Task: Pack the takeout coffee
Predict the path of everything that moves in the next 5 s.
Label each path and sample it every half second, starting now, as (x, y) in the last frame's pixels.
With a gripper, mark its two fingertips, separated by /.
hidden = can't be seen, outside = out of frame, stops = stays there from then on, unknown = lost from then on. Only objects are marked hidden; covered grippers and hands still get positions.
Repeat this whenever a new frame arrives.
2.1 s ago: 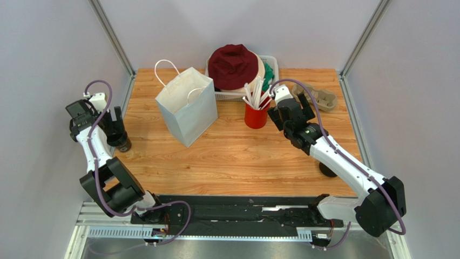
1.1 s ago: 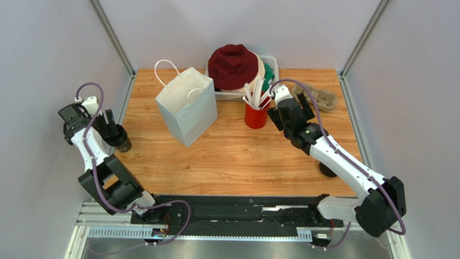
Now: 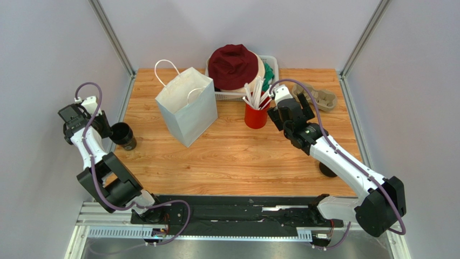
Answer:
dark translucent coffee cup: (123, 136) (123, 136) (124, 136) (125, 135) (125, 134) (124, 134) (124, 133) (120, 125) (116, 110) (135, 110) (165, 122)
robot's left gripper: (107, 132)/(112, 131) (108, 132)/(111, 131) (108, 132)/(111, 132) (110, 132)/(111, 132) (111, 132)/(111, 132) (111, 131)/(111, 131) (111, 129)/(111, 129) (107, 124)/(107, 124) (102, 108)/(102, 108) (118, 103)/(118, 103) (156, 112)/(156, 112)
robot's right gripper: (285, 117)/(305, 108) (285, 117)/(305, 108) (285, 117)/(305, 108) (285, 117)/(305, 108) (284, 117)/(305, 108) (284, 117)/(304, 108) (283, 118)/(303, 109) (283, 118)/(304, 109) (284, 117)/(304, 108) (288, 116)/(309, 108) (302, 107)/(326, 103)

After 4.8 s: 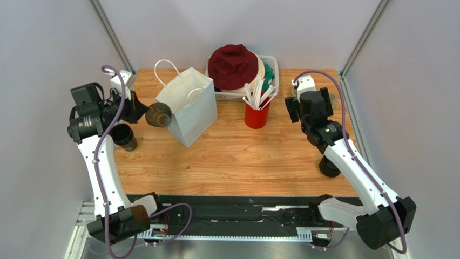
dark translucent coffee cup: (159, 116) (181, 134) (208, 148) (237, 151) (252, 149) stops
robot's left gripper: (148, 108)/(148, 108) (172, 125)/(172, 125) (207, 136)/(207, 136) (239, 139)/(239, 139) (253, 138)/(253, 138) (254, 139)/(254, 139) (254, 138)/(255, 140) (254, 128)/(257, 138) (235, 112)/(241, 130) (197, 116)/(206, 135) (183, 115)/(196, 134)
robot's right gripper: (299, 109)/(322, 104) (308, 107)/(332, 104) (308, 110)/(331, 106) (315, 109)/(339, 107) (314, 110)/(338, 108) (314, 111)/(337, 109) (314, 111)/(337, 109) (314, 111)/(337, 109) (315, 119)/(338, 114) (320, 150)/(339, 140) (317, 161)/(330, 151)

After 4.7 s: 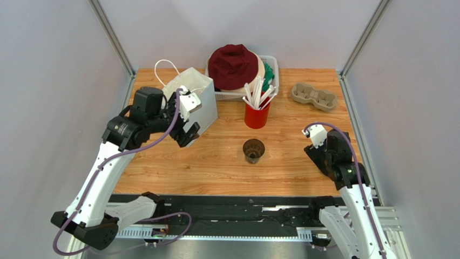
robot's right gripper: (321, 157)/(337, 146) (314, 164)/(327, 155) (320, 169)/(331, 162) (320, 170)/(326, 166) (324, 164)/(325, 163) (324, 163)/(328, 161) (323, 163)/(333, 158) (323, 163)/(332, 160) (323, 165)/(328, 162) (323, 165)/(327, 163) (325, 165)/(325, 164)

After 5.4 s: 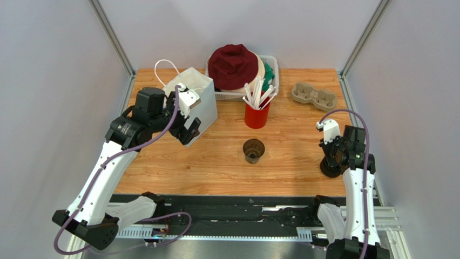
black cup lid: (333, 156) (322, 131) (311, 105) (304, 113) (296, 121) (289, 129) (287, 132) (286, 133) (281, 122) (270, 123) (267, 123)
robot's left gripper: (185, 116)/(199, 132) (186, 116)/(200, 133) (190, 99)/(199, 123) (200, 94)/(198, 117) (238, 90)/(236, 117) (230, 80)/(238, 109) (248, 101)/(256, 120) (258, 102)/(267, 112) (262, 97)/(270, 108) (258, 87)/(264, 100) (263, 102)/(265, 116)
robot's right gripper: (328, 156)/(328, 156) (324, 148)/(325, 148) (305, 115)/(306, 114) (281, 120)/(281, 119) (277, 136)/(277, 135) (285, 145)/(285, 143) (285, 142)/(285, 141) (281, 146)/(281, 145) (275, 130)/(275, 129) (267, 131)/(267, 131) (264, 131)/(265, 130)

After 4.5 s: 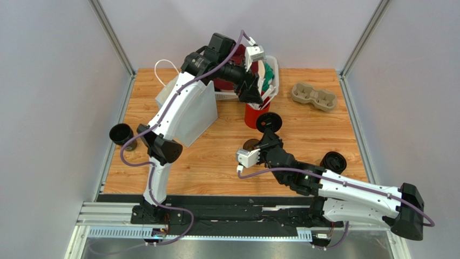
black cup lid: (269, 123) (267, 123) (264, 123) (264, 122) (266, 121) (260, 102) (247, 86) (238, 119) (231, 159) (237, 167) (240, 169)
robot's left gripper: (259, 89)/(264, 103) (263, 103)/(264, 118) (266, 111)/(267, 121) (267, 118)/(267, 124) (267, 121)/(267, 124) (260, 98)/(261, 100) (246, 72)/(247, 78) (236, 131)/(234, 135) (235, 163)/(233, 163) (243, 170)/(240, 170) (245, 170)/(243, 171)
robot's right gripper: (266, 132)/(266, 131) (264, 131)/(264, 131) (261, 132)/(261, 131) (262, 131)/(262, 131) (262, 133)/(262, 129) (277, 115)/(288, 100) (285, 102)/(305, 83) (279, 91)/(299, 69) (264, 135)/(266, 115) (252, 151)/(250, 136) (246, 161)/(243, 148)

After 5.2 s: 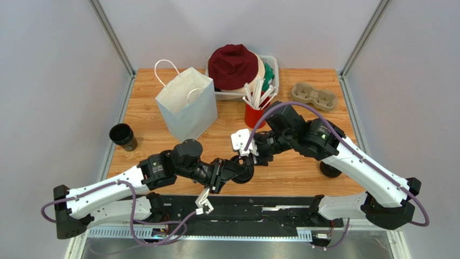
black cup lid: (241, 169) (241, 170) (242, 158) (254, 142) (263, 137) (265, 138) (264, 137) (261, 139) (259, 142) (256, 142) (254, 144)
robot's left gripper: (246, 170)/(243, 170) (246, 171)/(244, 171) (248, 163)/(240, 165) (207, 123)/(204, 136) (185, 106)/(192, 128) (190, 88)/(209, 109) (219, 105)/(235, 121) (223, 109)/(239, 123) (230, 114)/(246, 128) (230, 115)/(246, 129) (232, 117)/(247, 131)
robot's right gripper: (243, 163)/(241, 152) (240, 161)/(239, 158) (242, 153)/(242, 153) (264, 126)/(264, 126) (272, 131)/(272, 131) (271, 132)/(271, 132) (273, 131)/(273, 131) (267, 133)/(267, 133) (268, 139)/(268, 139) (262, 139)/(263, 139) (260, 141)/(260, 141)

